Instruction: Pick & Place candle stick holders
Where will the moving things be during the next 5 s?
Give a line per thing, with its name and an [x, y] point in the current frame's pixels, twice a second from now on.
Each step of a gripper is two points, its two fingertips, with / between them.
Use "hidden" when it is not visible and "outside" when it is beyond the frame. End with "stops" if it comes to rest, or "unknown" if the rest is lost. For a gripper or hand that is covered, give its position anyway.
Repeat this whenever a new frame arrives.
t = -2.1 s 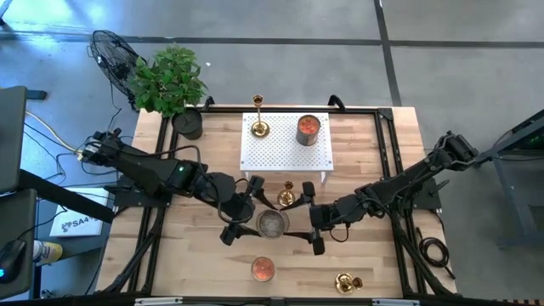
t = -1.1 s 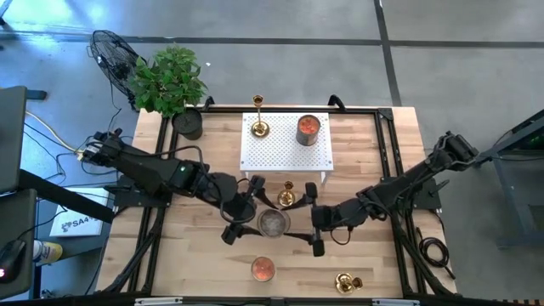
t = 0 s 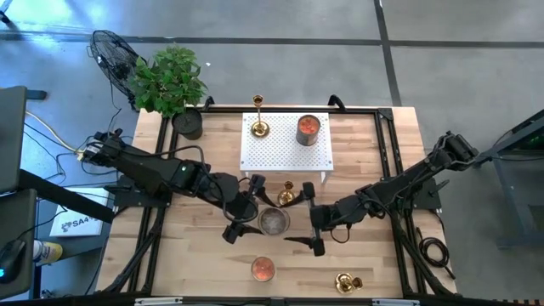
smoky glass candle holder: [274, 222] [275, 221] [276, 219] [277, 221] [277, 220] [276, 207] [288, 180] [309, 161] [314, 154] [310, 152] [309, 151]
robot's left gripper: [277, 209]/[267, 231] [278, 209]/[268, 231] [280, 209]/[269, 231] [282, 209]/[271, 232] [283, 209]/[272, 233] [284, 198]/[273, 227] [258, 180]/[247, 213] [248, 186]/[237, 215] [246, 191]/[237, 218] stops
robot's right gripper: [284, 237]/[280, 208] [279, 232]/[275, 203] [277, 229]/[275, 200] [277, 230]/[273, 201] [276, 231]/[272, 205] [275, 226]/[272, 201] [285, 185]/[294, 162] [308, 163]/[321, 145] [309, 160]/[325, 145] [303, 160]/[319, 147] [303, 160]/[319, 147]

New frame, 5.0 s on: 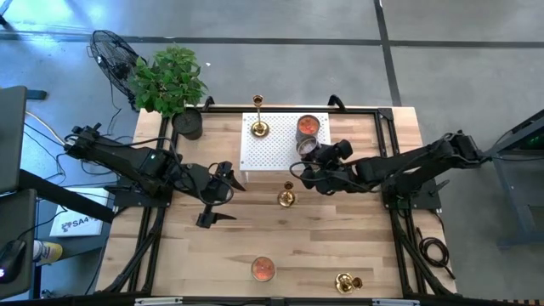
robot's left gripper: [246, 191]/[237, 218] [246, 192]/[237, 218] [246, 192]/[237, 218] [245, 192]/[237, 219] [245, 194]/[236, 221] [245, 194]/[236, 221] [245, 194]/[236, 221] [245, 196]/[235, 222] [245, 195]/[235, 222] [244, 196]/[236, 223] [250, 202]/[243, 227]
robot's right gripper: [303, 160]/[319, 147] [302, 161]/[318, 148] [302, 159]/[318, 146] [304, 151]/[320, 139] [302, 152]/[317, 139] [301, 153]/[317, 141] [301, 162]/[316, 146] [303, 161]/[318, 146] [307, 170]/[321, 155] [314, 196]/[326, 177] [308, 210]/[316, 187]

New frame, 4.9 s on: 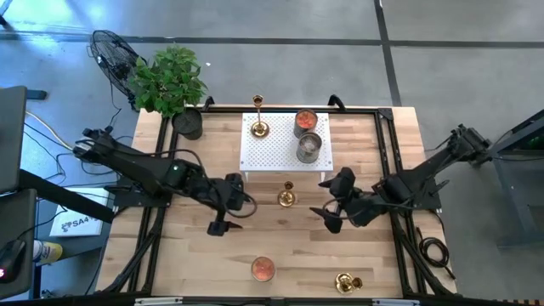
brass candlestick: [286, 195] [286, 195] [286, 195] [286, 195] [286, 195] [286, 195] [288, 195] [280, 198] [270, 202] [267, 204] [267, 207]
robot's left gripper: [249, 202]/[242, 227] [251, 194]/[247, 220] [248, 192]/[247, 217] [250, 193]/[249, 218] [248, 195]/[247, 219] [247, 195]/[246, 219] [247, 196]/[245, 220] [248, 195]/[247, 220] [254, 196]/[253, 221] [264, 195]/[262, 221] [275, 199]/[272, 225]
robot's right gripper: [310, 207]/[318, 185] [298, 207]/[308, 186] [284, 207]/[293, 186] [281, 202]/[291, 181] [281, 197]/[289, 180] [282, 195]/[287, 185] [284, 190]/[285, 188] [279, 194]/[279, 192] [268, 201]/[268, 199] [266, 205]/[266, 204] [266, 208]/[266, 206]

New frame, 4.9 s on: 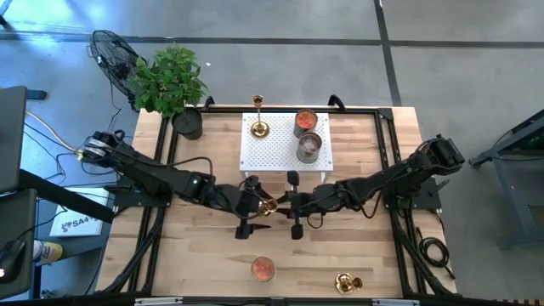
brass candlestick: [267, 207] [266, 207] [266, 207] [266, 207] [266, 207] [266, 206] [256, 185] [239, 150] [240, 139] [245, 135] [253, 138]
robot's left gripper: [275, 200]/[271, 226] [274, 199]/[273, 218] [273, 208]/[273, 209] [273, 207]/[273, 207] [273, 207]/[273, 207] [273, 207]/[273, 207] [267, 186]/[267, 187] [243, 143]/[243, 143] [248, 124]/[248, 125] [252, 130]/[252, 130] [260, 134]/[260, 134]
robot's right gripper: [266, 207]/[266, 206] [266, 208]/[266, 206] [266, 208]/[266, 206] [266, 208]/[266, 207] [266, 210]/[266, 205] [268, 217]/[267, 203] [272, 213]/[275, 194] [280, 217]/[284, 199] [282, 221]/[287, 202] [284, 217]/[289, 200] [282, 216]/[287, 198]

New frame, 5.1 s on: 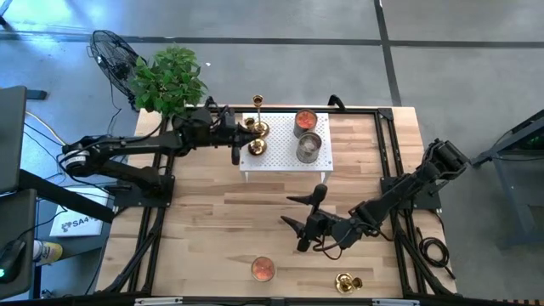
robot's left gripper: [261, 134]/[261, 135] [259, 134]/[259, 134] [259, 134]/[259, 136] [259, 134]/[259, 137] [259, 133]/[260, 136] [259, 132]/[260, 138] [259, 132]/[261, 144] [259, 130]/[261, 146] [258, 127]/[262, 144] [255, 128]/[258, 145] [248, 148]/[247, 168]

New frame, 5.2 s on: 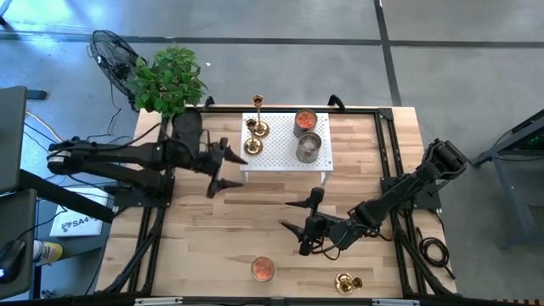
robot's left gripper: [248, 164]/[244, 184] [246, 174]/[243, 195] [249, 178]/[246, 201] [244, 214]/[234, 237] [239, 228]/[227, 251] [247, 241]/[236, 264] [252, 246]/[241, 268] [254, 251]/[241, 273] [252, 251]/[242, 273] [253, 252]/[241, 274] [256, 249]/[245, 272]
robot's right gripper: [282, 222]/[286, 204] [282, 222]/[286, 204] [282, 224]/[285, 206] [281, 228]/[284, 209] [277, 230]/[278, 211] [277, 240]/[276, 220] [279, 246]/[277, 226] [282, 255]/[279, 234] [285, 261]/[281, 240] stops

